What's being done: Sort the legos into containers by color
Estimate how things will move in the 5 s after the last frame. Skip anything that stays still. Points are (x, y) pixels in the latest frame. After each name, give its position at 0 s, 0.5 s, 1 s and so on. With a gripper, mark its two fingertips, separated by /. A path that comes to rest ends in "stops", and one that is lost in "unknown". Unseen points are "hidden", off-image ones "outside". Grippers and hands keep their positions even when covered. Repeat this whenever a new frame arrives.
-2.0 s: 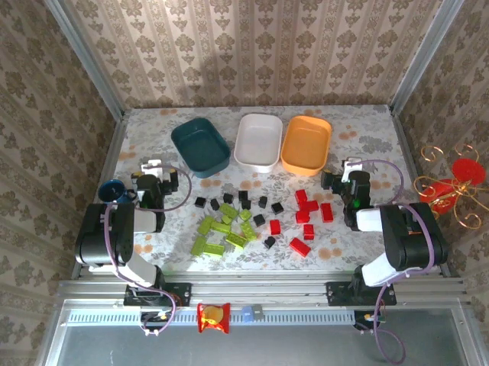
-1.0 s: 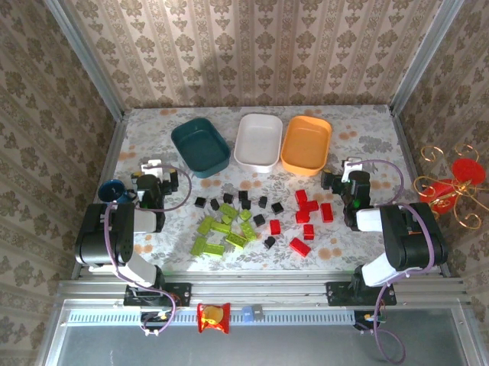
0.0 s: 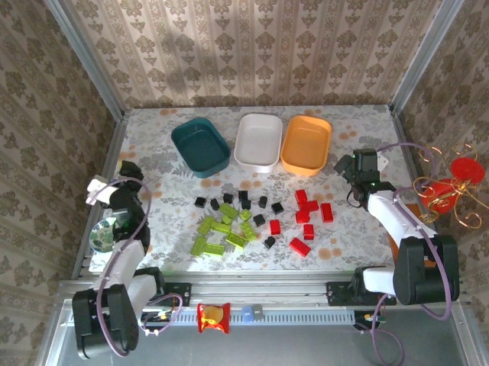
long red lego brick: (326, 213) (326, 213) (326, 213) (326, 213) (324, 213) hidden hidden (309, 147) hidden hidden hidden
robot's left gripper: (109, 184)/(123, 163) (126, 175)/(136, 156) (169, 174)/(186, 163) (170, 176)/(188, 166) (173, 177)/(191, 167) (176, 178)/(194, 169) (181, 182)/(200, 174) (180, 190)/(201, 180) (186, 200)/(206, 193) (189, 204)/(207, 199) (193, 201)/(206, 198)
robot's right gripper: (346, 164)/(367, 181) (323, 201)/(345, 210) (323, 209)/(341, 215) (319, 212)/(334, 215) (320, 214)/(328, 215) (315, 181)/(324, 182) (302, 142)/(310, 144) (301, 143)/(317, 146) (294, 169)/(313, 171) (295, 176)/(314, 178) (295, 175)/(314, 178)

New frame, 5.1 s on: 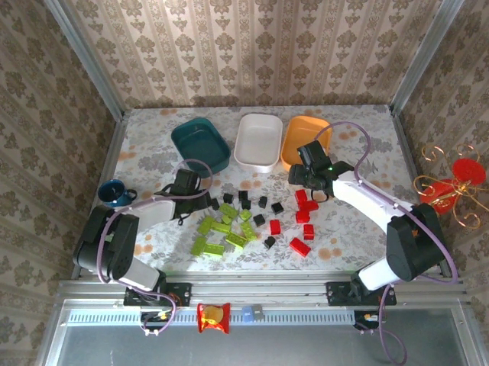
robot's left gripper: (194, 201)/(206, 198) (204, 187)/(212, 186) (252, 131)/(259, 130) (257, 130)/(271, 129) (243, 135)/(263, 135) (206, 212)/(226, 212) (189, 238)/(207, 236) (185, 247)/(201, 246) (184, 245)/(192, 243) (181, 247)/(198, 245) (182, 246)/(198, 245)
robot's right gripper: (295, 175)/(314, 178) (296, 177)/(315, 180) (300, 180)/(318, 184) (303, 181)/(321, 185) (303, 180)/(321, 184) (297, 182)/(314, 185) stops

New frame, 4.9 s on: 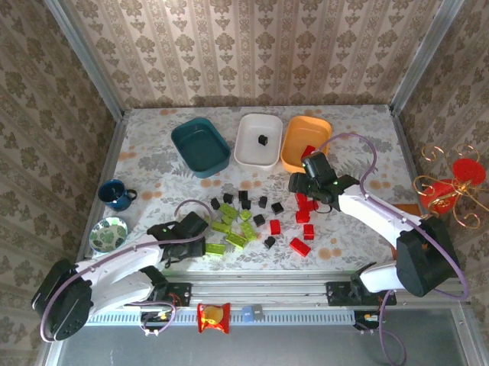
short red lego brick: (301, 197) (301, 197) (301, 197) (301, 197) (301, 197) (301, 197) (301, 197) (301, 198) (300, 199) (303, 181) (305, 162)
robot's left gripper: (183, 247)/(199, 246) (180, 237)/(197, 234) (187, 234)/(195, 234) (188, 188)/(195, 187) (198, 134)/(204, 132) (195, 140)/(208, 137) (200, 144)/(226, 139) (201, 191)/(225, 188) (203, 193)/(227, 191) stops
robot's right gripper: (295, 183)/(312, 186) (295, 182)/(312, 185) (295, 183)/(312, 186) (295, 181)/(313, 185) (295, 182)/(313, 186) (297, 184)/(315, 187) (304, 186)/(321, 190) (293, 190)/(308, 191) (293, 195)/(306, 195) (293, 187)/(301, 187) (307, 145)/(315, 147)

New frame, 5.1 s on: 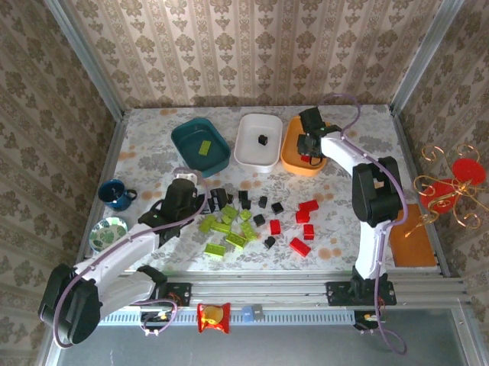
small black lego brick: (215, 204) hidden hidden hidden hidden hidden hidden (261, 147) stops
robot's left gripper: (199, 196)/(223, 193) (201, 200)/(223, 198) (206, 202)/(220, 201) (210, 202)/(218, 201) (224, 172)/(230, 172) (255, 141)/(261, 141) (248, 142)/(263, 141) (217, 187)/(235, 187) (193, 224)/(211, 223) (191, 235)/(207, 233) (190, 227)/(207, 225)
robot's right gripper: (306, 149)/(313, 150) (302, 146)/(319, 149) (298, 162)/(316, 165) (299, 161)/(316, 164) (299, 169)/(316, 173) (302, 178)/(320, 182) (302, 181)/(320, 185) (294, 186)/(311, 189) (290, 189)/(307, 191) (288, 189)/(305, 191) (287, 186)/(304, 188)

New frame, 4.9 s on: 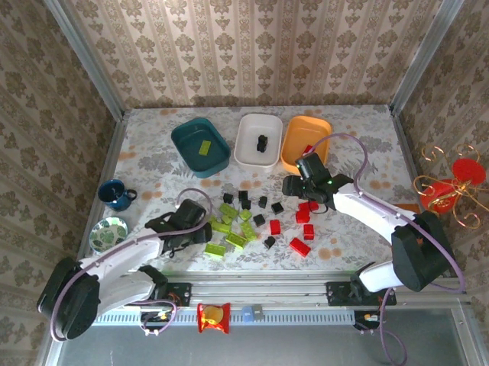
long green lego brick: (207, 223) hidden hidden hidden hidden (198, 146) hidden (189, 144) stops
small black lego brick: (277, 207) (277, 207) (277, 207) (277, 207) (277, 207) (277, 207) (277, 207) hidden hidden hidden (258, 156)
robot's left gripper: (190, 233)/(206, 231) (194, 223)/(212, 222) (201, 210)/(214, 210) (201, 197)/(209, 196) (193, 146)/(200, 143) (189, 136)/(204, 131) (204, 152)/(227, 148) (193, 189)/(218, 185) (192, 197)/(216, 193) (191, 201)/(215, 197) (191, 203)/(215, 199)
robot's right gripper: (288, 186)/(305, 188) (288, 186)/(305, 188) (288, 186)/(305, 188) (288, 187)/(305, 189) (288, 186)/(305, 188) (291, 189)/(308, 191) (280, 196)/(297, 196) (271, 206)/(287, 203) (275, 206)/(282, 204) (259, 152)/(267, 151) (253, 142)/(269, 143)

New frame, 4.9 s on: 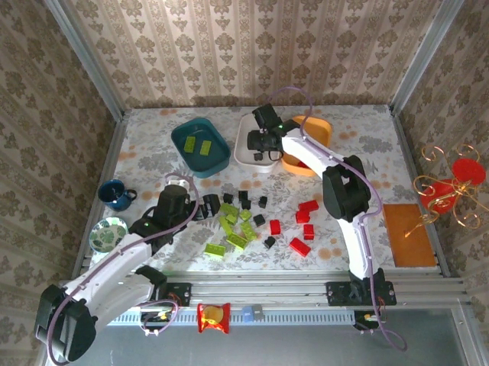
robot's left gripper: (191, 203)/(215, 199) (197, 209)/(217, 206) (209, 220)/(228, 220) (197, 246)/(222, 251) (201, 246)/(224, 252) (216, 244)/(223, 246) (207, 236)/(217, 237) (200, 237)/(226, 243) (203, 237)/(228, 246) (210, 235)/(226, 241) (194, 173)/(210, 172)
robot's right gripper: (254, 143)/(269, 143) (257, 149)/(273, 148) (269, 180)/(286, 179) (272, 180)/(289, 179) (274, 179)/(291, 178) (275, 178)/(292, 178) stops

